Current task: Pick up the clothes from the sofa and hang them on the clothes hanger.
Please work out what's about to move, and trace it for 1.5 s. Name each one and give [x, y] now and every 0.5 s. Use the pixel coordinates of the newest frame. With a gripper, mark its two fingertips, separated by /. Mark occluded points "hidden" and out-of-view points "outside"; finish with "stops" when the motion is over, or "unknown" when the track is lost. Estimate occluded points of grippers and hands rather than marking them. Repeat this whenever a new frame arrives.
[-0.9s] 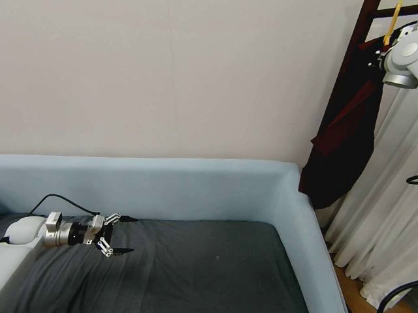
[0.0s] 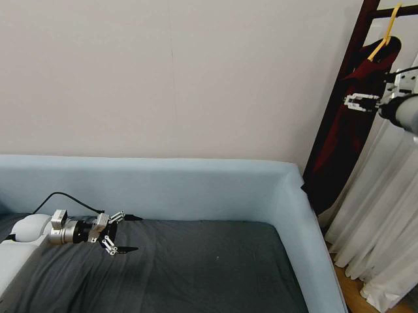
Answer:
robot's left gripper: [141, 221]/[137, 246] [144, 198]/[148, 221] [137, 181]/[156, 192] [122, 211]/[148, 207]
robot's right gripper: [380, 101]/[346, 97] [337, 101]/[306, 103] [301, 134]/[278, 137] [301, 185]/[277, 188]

